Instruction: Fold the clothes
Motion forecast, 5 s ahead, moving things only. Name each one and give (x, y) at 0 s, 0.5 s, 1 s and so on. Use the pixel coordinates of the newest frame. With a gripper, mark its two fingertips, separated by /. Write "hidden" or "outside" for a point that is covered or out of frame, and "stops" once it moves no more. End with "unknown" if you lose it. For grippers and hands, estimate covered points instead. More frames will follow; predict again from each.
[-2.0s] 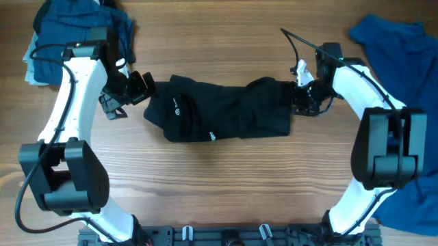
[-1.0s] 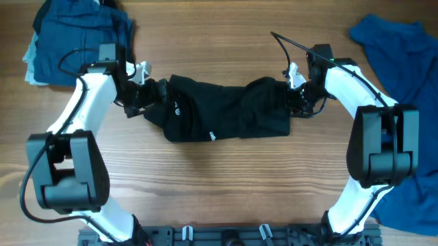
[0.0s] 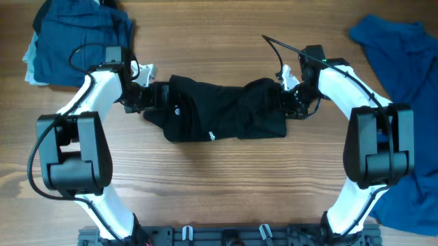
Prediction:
black shirt: (217, 110) (217, 110) (217, 110) (219, 110) (222, 111) (224, 110) (218, 107) (212, 105) (208, 103) stops
robot's left gripper: (149, 107)/(175, 105) (157, 106)/(180, 104) (144, 104)/(165, 99) (169, 109)/(188, 105) (179, 111)/(196, 109) (187, 116)/(187, 115) (143, 100)/(144, 100) (179, 96)/(181, 96) (203, 99)/(220, 104) (210, 82)/(234, 86) (81, 91)/(115, 67)
robot's right gripper: (257, 112)/(281, 117) (257, 112)/(281, 117) (258, 113)/(281, 118) (258, 114)/(281, 118) (258, 113)/(281, 118) (258, 114)/(281, 119) (257, 113)/(281, 118) (265, 114)/(292, 119) (266, 114)/(292, 120) (265, 114)/(290, 120) (214, 105)/(245, 103)

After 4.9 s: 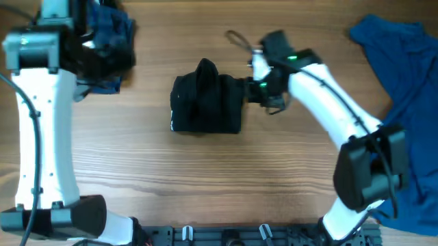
robot's left gripper: (92, 87)/(128, 65) (69, 100)/(101, 73) (69, 100)/(101, 73) (69, 100)/(101, 73) (70, 103)/(102, 76) (69, 102)/(102, 75) (69, 102)/(102, 75) (71, 102)/(104, 75) (89, 95)/(123, 72) (145, 104)/(172, 90) (166, 98)/(191, 92)
robot's right gripper: (228, 103)/(258, 104) (198, 102)/(232, 97) (199, 109)/(221, 104) (232, 100)/(232, 100) (256, 101)/(256, 101) (202, 85)/(205, 85) (194, 109)/(200, 108) (217, 102)/(222, 104) (201, 69)/(213, 73) (214, 93)/(224, 97) (233, 71)/(262, 76)

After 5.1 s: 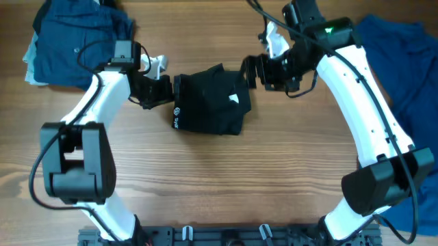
black shirt: (211, 101) (211, 101) (211, 101) (214, 101) (216, 102) (218, 101) (211, 91) (172, 49) (132, 35) (100, 32) (79, 34)
robot's left gripper: (168, 101)/(192, 95) (171, 97)/(194, 94) (166, 97)/(188, 93) (174, 98)/(193, 93) (192, 101)/(210, 97) (198, 99)/(209, 97) (205, 92)/(206, 92) (157, 46)/(158, 46) (119, 25)/(120, 25) (80, 27)/(82, 26) (31, 27)/(59, 17)
robot's right gripper: (237, 87)/(266, 89) (241, 99)/(269, 96) (241, 99)/(270, 96) (241, 103)/(270, 100) (240, 104)/(268, 101) (240, 104)/(268, 102) (240, 105)/(269, 103) (246, 108)/(277, 107) (249, 112)/(281, 110) (251, 113)/(282, 111) (251, 113)/(283, 113)

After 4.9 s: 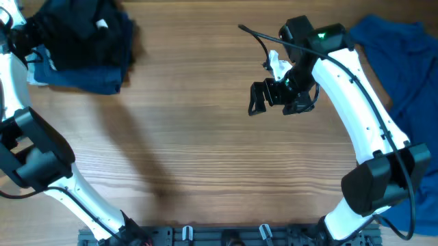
robot's left gripper: (36, 25)/(57, 17) (31, 32)/(51, 22) (85, 3)/(85, 3) (87, 21)/(88, 20) outside (94, 98)/(136, 106) (119, 131)/(157, 145) stops
robot's right gripper: (251, 113)/(283, 113) (251, 114)/(283, 114) (249, 109)/(282, 109) (250, 111)/(282, 111) (265, 100)/(302, 104) (326, 161)/(368, 158) (351, 160)/(387, 174) (352, 159)/(387, 174) (380, 152)/(412, 177) (331, 120)/(364, 125) (322, 120)/(356, 121)

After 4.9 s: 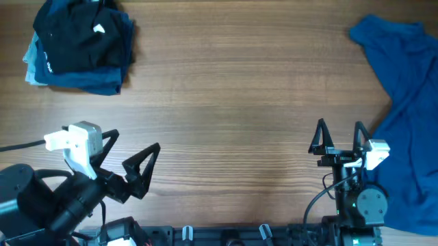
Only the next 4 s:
robot's left gripper: (119, 131)/(157, 145) (119, 131)/(157, 145) (119, 131)/(157, 145) (119, 131)/(157, 145) (118, 132)/(156, 145) (135, 124)/(167, 138) (128, 131)/(155, 129) (122, 133)/(151, 130) (117, 133)/(147, 129)
robot's right gripper: (322, 120)/(356, 122) (321, 120)/(356, 119) (308, 127)/(341, 124) stops

